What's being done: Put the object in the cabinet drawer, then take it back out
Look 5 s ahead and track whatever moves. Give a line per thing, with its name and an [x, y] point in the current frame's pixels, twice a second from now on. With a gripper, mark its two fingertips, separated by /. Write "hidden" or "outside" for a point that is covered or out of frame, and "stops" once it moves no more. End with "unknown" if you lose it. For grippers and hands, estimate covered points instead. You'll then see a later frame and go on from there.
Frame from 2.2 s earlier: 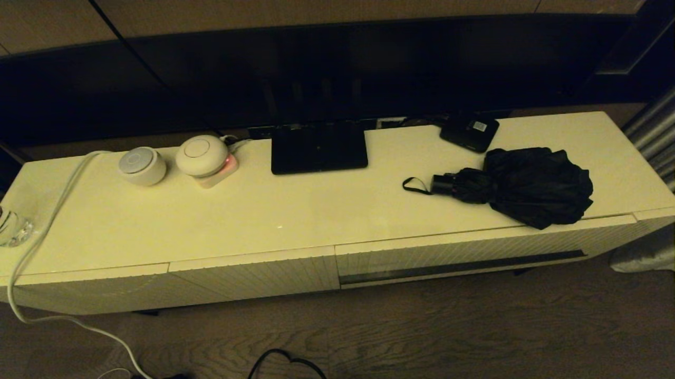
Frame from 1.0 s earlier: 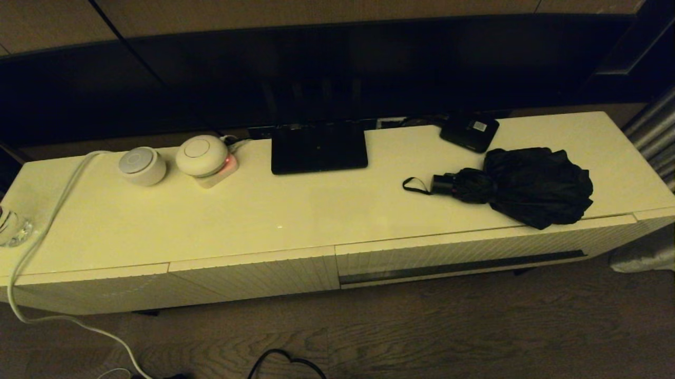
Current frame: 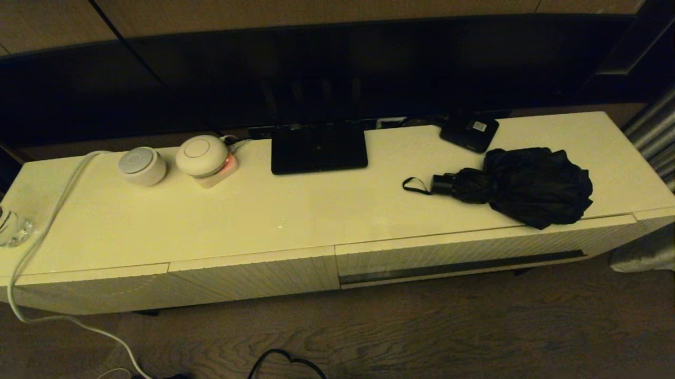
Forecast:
robot's right gripper: outside outside outside [669, 300]/[670, 299] [565, 340]/[565, 339] [502, 318]/[503, 317] [487, 303]/[487, 302] [477, 305]/[477, 304] [471, 292]/[471, 291] [472, 301]/[468, 276] [479, 315]/[469, 275]

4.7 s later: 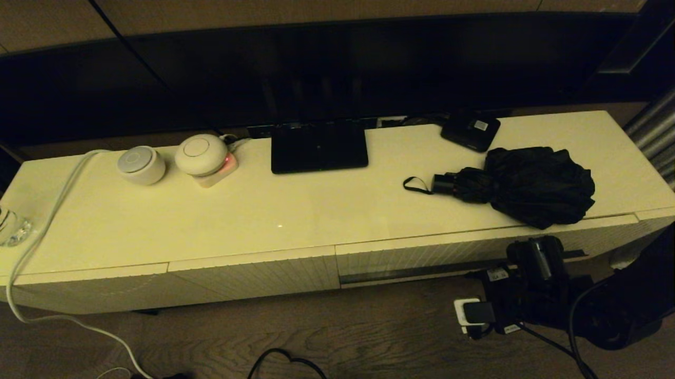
white cabinet drawer: [478, 251] [478, 251] [478, 251] [478, 251] [480, 255] [483, 258] [487, 267] [490, 273] stops
robot's right gripper: [475, 311]/[467, 277] [477, 308]/[467, 266] [473, 304]/[463, 262] [471, 303]/[462, 261] [477, 323]/[467, 277] [483, 346]/[470, 296] [493, 374]/[477, 319] outside/[488, 321] [514, 360]/[506, 331] [549, 352]/[549, 351] [622, 347]/[622, 346]

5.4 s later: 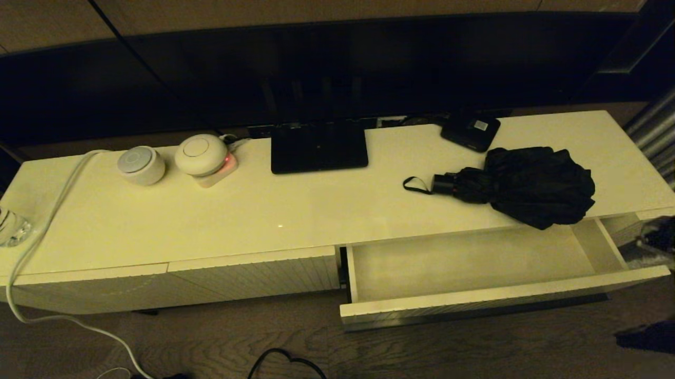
white cabinet drawer: [490, 273] [490, 273] [490, 273] [490, 273] [490, 273] [490, 273] [490, 273] [492, 277] [493, 283] [496, 293] [499, 304]
robot's right gripper: [618, 338]/[619, 338] [536, 293]/[538, 293] [513, 281]/[514, 281] [504, 264]/[505, 264] [491, 255]/[492, 256] [489, 262]/[490, 262] [493, 276]/[494, 277] [501, 295]/[503, 295] [512, 320]/[513, 320] [515, 348]/[516, 348] [527, 375]/[528, 374]

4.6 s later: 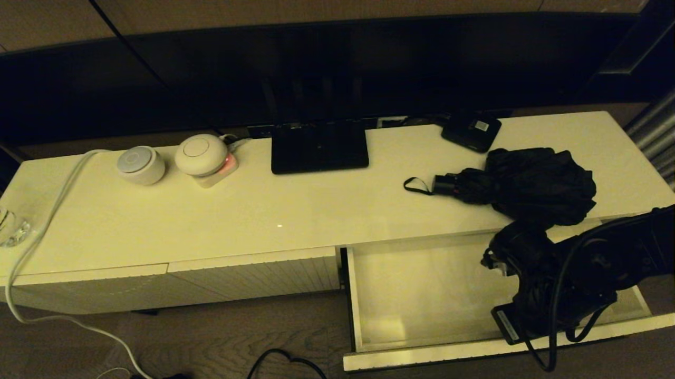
robot's right gripper: [517, 353]/[518, 353] [527, 376]/[528, 375] [517, 348]/[518, 348] [535, 305]/[536, 305] [560, 273]/[561, 272] [545, 235]/[545, 234] [528, 218]/[528, 217] [529, 210]/[529, 209] [529, 219]/[529, 206] [521, 234]/[522, 192] [505, 217]/[509, 166]

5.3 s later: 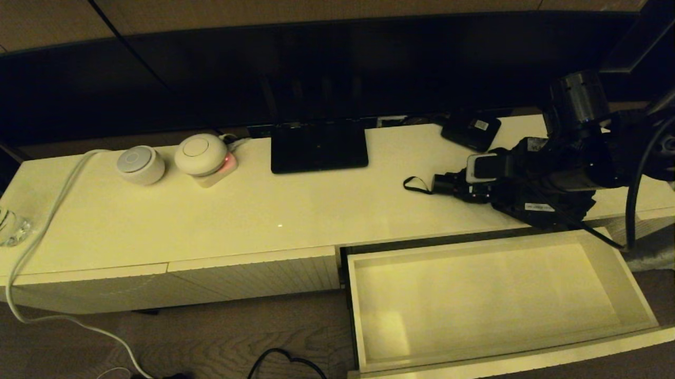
black folded umbrella: [519, 186] [518, 185] [517, 183] [518, 183] [521, 184] [545, 179] [556, 227] [567, 279] [543, 287] [518, 291] [509, 300]
robot's right gripper: [506, 208]/[510, 157] [500, 198]/[506, 148] [494, 200]/[500, 151] [499, 200]/[504, 169] [503, 200]/[507, 178] [521, 195]/[526, 171] [569, 222]/[573, 191] [569, 304]/[570, 270] [530, 313]/[531, 284] [502, 308]/[504, 283] [497, 320]/[499, 292]

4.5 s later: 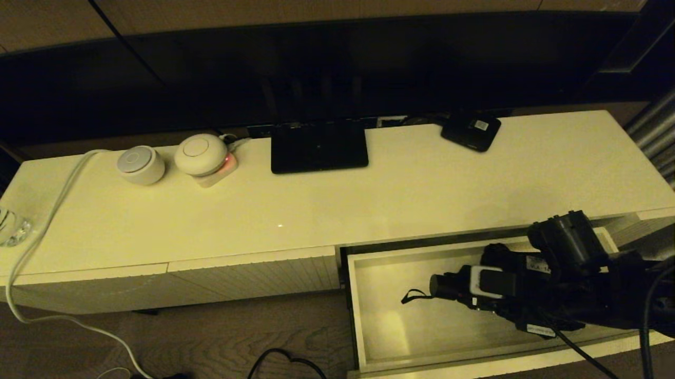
black folded umbrella: [519, 291] [510, 299] [507, 300] [505, 301] [503, 301] [503, 301] [503, 301] [502, 300] [494, 280] [484, 255] [477, 238]
white cabinet drawer: [500, 305] [500, 305] [500, 305] [500, 305] [500, 305] [500, 305] [500, 305] [499, 304] [495, 289] [489, 272] [482, 258]
robot's right gripper: [503, 307]/[504, 282] [497, 318]/[499, 292] [506, 321]/[509, 274] [566, 331]/[564, 278] outside outside outside outside [509, 340]/[509, 338] [499, 301]/[499, 299] [495, 268]/[495, 267]

